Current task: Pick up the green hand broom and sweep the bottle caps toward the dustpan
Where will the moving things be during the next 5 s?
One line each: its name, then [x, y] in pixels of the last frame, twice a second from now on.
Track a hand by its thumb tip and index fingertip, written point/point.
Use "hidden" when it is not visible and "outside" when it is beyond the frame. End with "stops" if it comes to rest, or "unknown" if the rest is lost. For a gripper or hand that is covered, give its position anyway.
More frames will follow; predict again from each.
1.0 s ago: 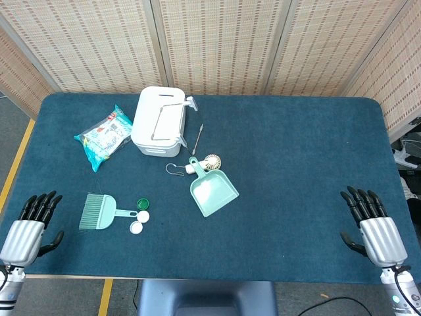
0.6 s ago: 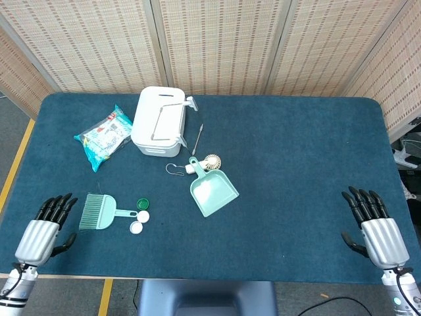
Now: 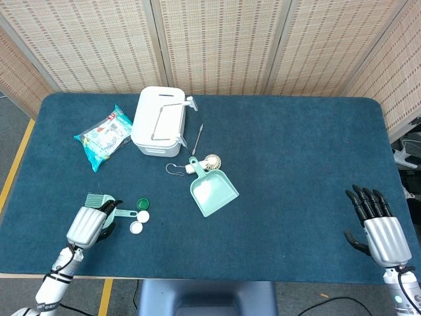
green hand broom: [104, 212] [104, 212] [104, 212] [102, 214] [108, 205] [118, 207] [125, 215] [136, 219] [168, 221] [160, 205] [156, 205]
green bottle cap: [143, 204] [143, 204] [143, 204] [143, 204] [143, 204] [143, 204] [143, 204] [143, 204] [160, 199] hidden hidden
white bottle cap: [143, 216] [143, 216] [143, 216] [143, 216] [143, 216] [143, 216] [143, 216] [143, 217] [174, 216] [182, 215] [182, 215]
white bottle cap: [136, 227] [136, 227] [136, 227] [136, 227] [136, 227] [136, 227] [136, 227] [139, 228] [170, 233] [176, 234] [176, 234]
left robot hand: [114, 224]/[122, 201] [122, 221]/[132, 201] [124, 220]/[130, 205] [121, 220]/[126, 205] [123, 211]/[125, 197] [118, 205]/[116, 192] [128, 215]/[127, 202] [139, 217]/[138, 205] [171, 223]/[172, 210] [164, 210]/[165, 197] [162, 206]/[163, 194]

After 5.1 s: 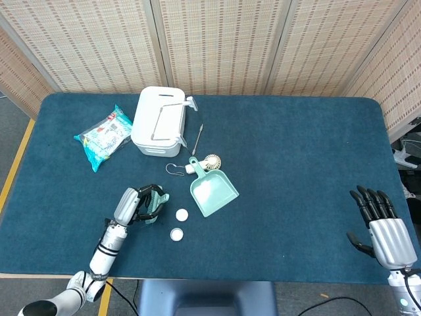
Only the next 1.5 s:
green hand broom: [155, 205] [171, 211] [140, 204] [111, 208]
left robot hand: [162, 205]/[163, 194] [176, 215]/[178, 203] [150, 212]/[153, 201] [126, 216]/[130, 201]

